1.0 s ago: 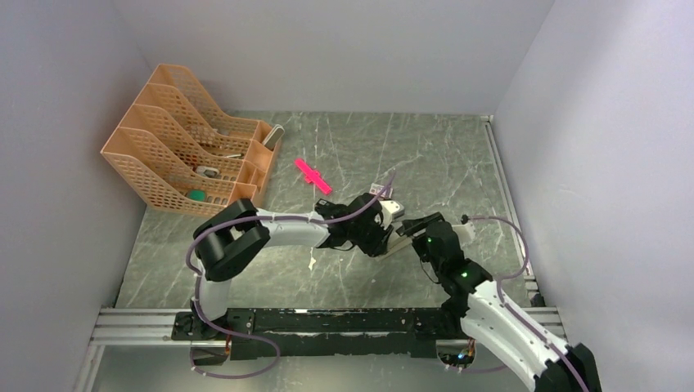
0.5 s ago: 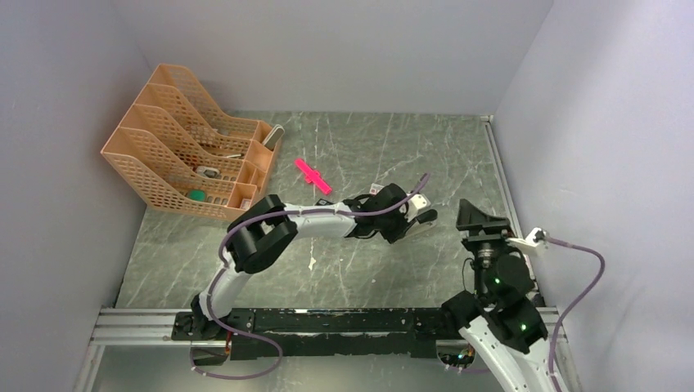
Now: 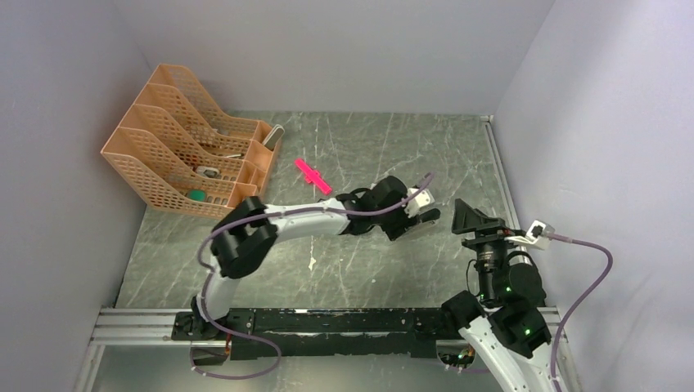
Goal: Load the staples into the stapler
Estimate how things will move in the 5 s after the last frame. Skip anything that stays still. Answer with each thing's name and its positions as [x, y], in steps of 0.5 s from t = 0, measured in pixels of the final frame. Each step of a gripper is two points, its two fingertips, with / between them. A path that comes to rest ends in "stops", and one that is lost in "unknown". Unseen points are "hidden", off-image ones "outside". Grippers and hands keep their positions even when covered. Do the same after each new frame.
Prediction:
black stapler: [338, 217] [338, 217] [338, 217] [338, 217] [342, 220] [349, 228] [351, 240] [343, 238] stops
robot's left gripper: [399, 215]/[407, 232] [337, 190]/[341, 208] [324, 200]/[324, 214] [329, 201]/[328, 214] [331, 205]/[331, 216] [335, 223]/[336, 230] [336, 244]/[339, 250] [331, 246]/[336, 249] [335, 247]/[341, 249] stops
robot's right gripper: [460, 199]/[475, 208] [422, 202]/[442, 204] [416, 206]/[437, 205] [416, 206]/[437, 205] [413, 206]/[434, 206] [414, 203]/[434, 206] [400, 202]/[416, 210] [366, 213]/[378, 222] [343, 215]/[353, 226] [344, 221]/[354, 233] [344, 224]/[350, 231]

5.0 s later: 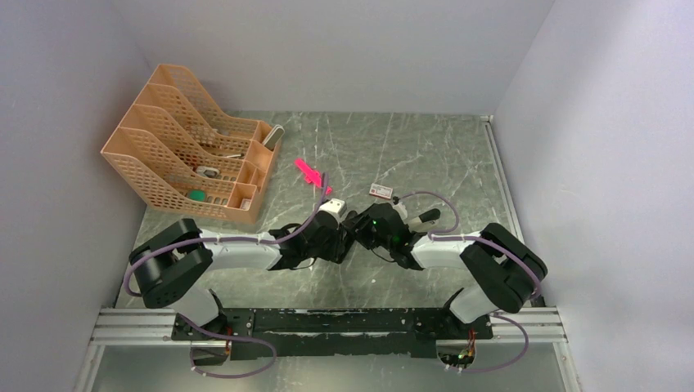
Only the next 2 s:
black stapler: [344, 237] [339, 234] [338, 205] [337, 198] [337, 198]
robot's left gripper: [337, 247]/[344, 249] [330, 241]/[336, 245] [332, 209]/[337, 212] [323, 187]/[346, 199] [259, 191]/[289, 192]
robot's right gripper: [344, 224]/[350, 232] [350, 212]/[365, 224] [377, 204]/[398, 210] [395, 204]/[422, 212] [389, 205]/[420, 206]

